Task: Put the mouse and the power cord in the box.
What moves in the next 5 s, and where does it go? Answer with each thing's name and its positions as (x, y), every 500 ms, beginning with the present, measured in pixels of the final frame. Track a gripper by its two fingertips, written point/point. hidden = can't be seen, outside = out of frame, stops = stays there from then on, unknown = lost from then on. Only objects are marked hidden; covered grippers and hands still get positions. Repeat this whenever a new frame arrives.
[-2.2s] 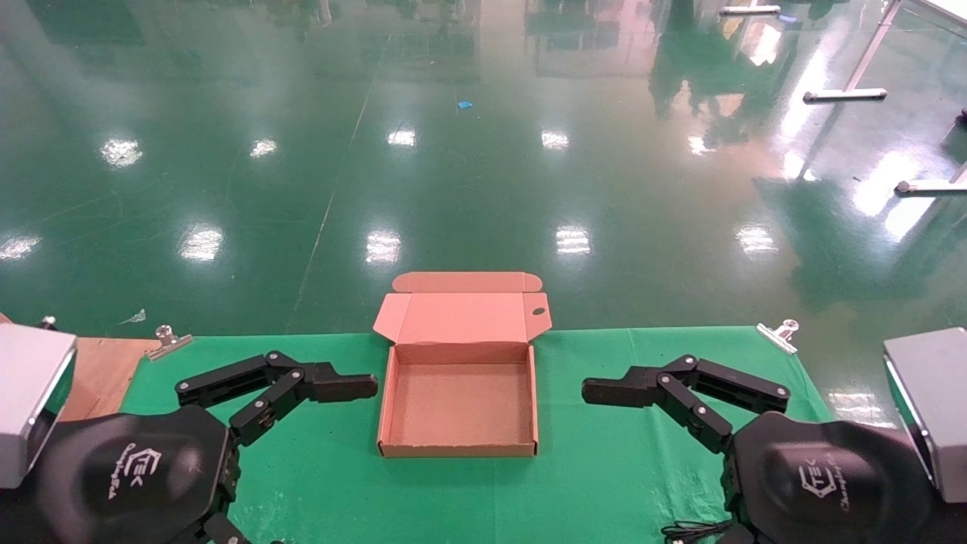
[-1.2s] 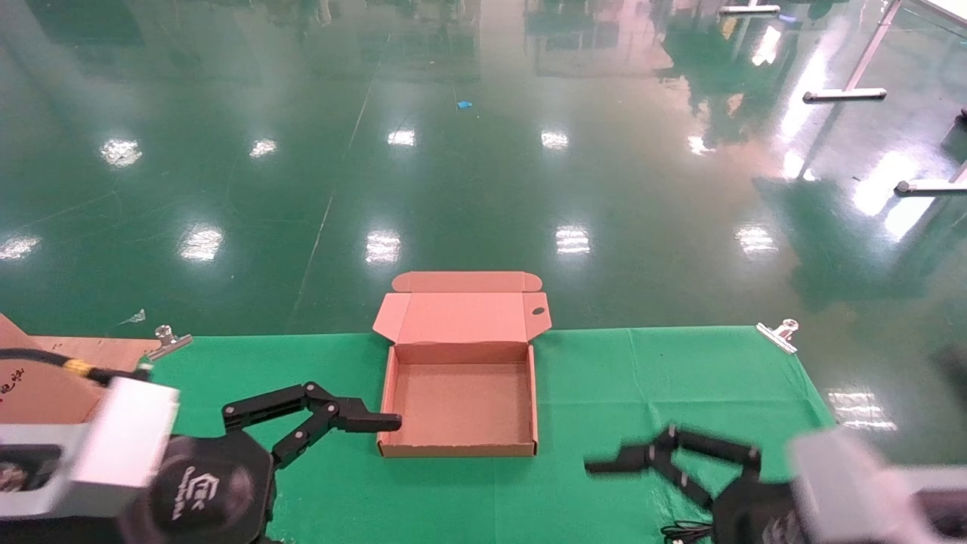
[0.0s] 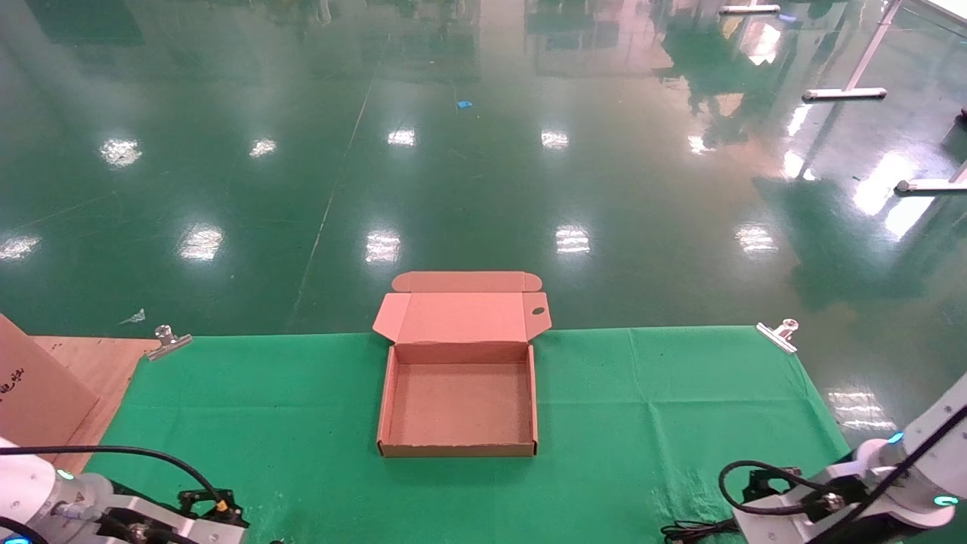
black bundled power cord: hidden hidden hidden hidden hidden hidden hidden hidden (250, 493) (302, 388) (363, 304)
black wired mouse: (801, 536) (801, 536) (801, 536) (801, 536) (801, 536) (801, 536) (801, 536) (796, 533) (730, 475) (596, 363) (523, 335)
robot's left gripper: outside/(238, 531) outside/(217, 533) outside/(216, 537) outside/(209, 535) outside/(208, 537) outside outside outside (208, 506)/(214, 493) (283, 375)/(288, 363) (331, 318)/(336, 306)
robot's right gripper: outside/(743, 525) outside/(719, 519) outside/(710, 514) outside/(706, 512) outside/(707, 511) outside/(708, 519) outside/(714, 531) outside/(720, 542) (697, 475)/(695, 470) (609, 364)/(607, 359) (535, 323)/(533, 319)

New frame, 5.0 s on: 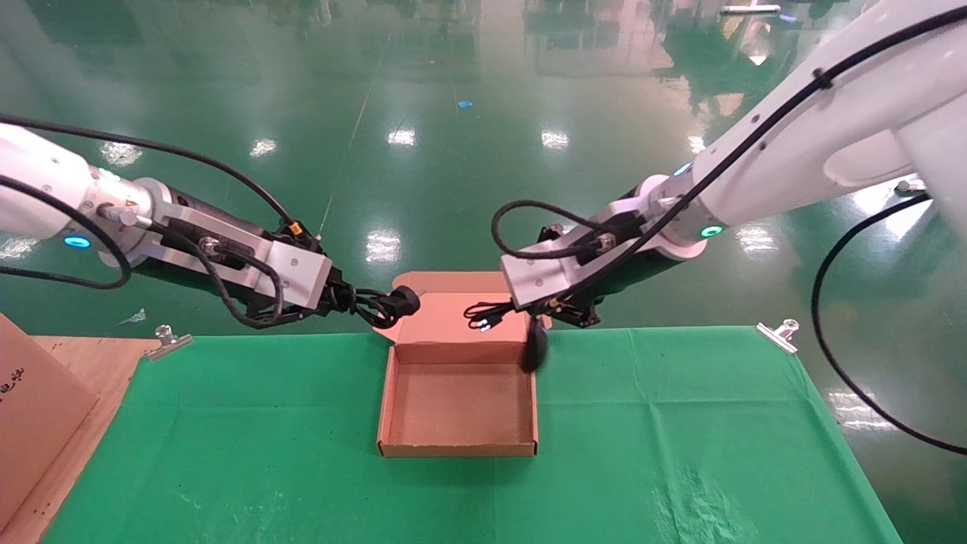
black bundled power cord: (363, 304) (406, 316) (453, 327) (465, 352) (464, 371) (456, 377) stops
black wired mouse: (523, 335) (541, 338) (561, 351) (564, 365) (552, 370) (519, 361) (455, 368) (433, 388) (436, 408) stops
robot's left gripper: (331, 318)/(336, 306) (384, 309)/(389, 299) (438, 318)/(441, 309) (446, 353)/(449, 343) (447, 361)/(452, 340) (408, 358)/(411, 313) (295, 353)/(288, 294) (258, 372)/(250, 313) (274, 389)/(268, 331) (289, 379)/(280, 322) (319, 364)/(301, 303)
robot's right gripper: (535, 323)/(533, 319) (536, 312)/(534, 308) (556, 322)/(555, 318) (562, 337)/(560, 332) (556, 347)/(555, 342) (507, 334)/(505, 329) (433, 337)/(432, 333) (430, 372)/(429, 368) (439, 380)/(435, 366) (439, 403)/(433, 365) (424, 458)/(429, 395)

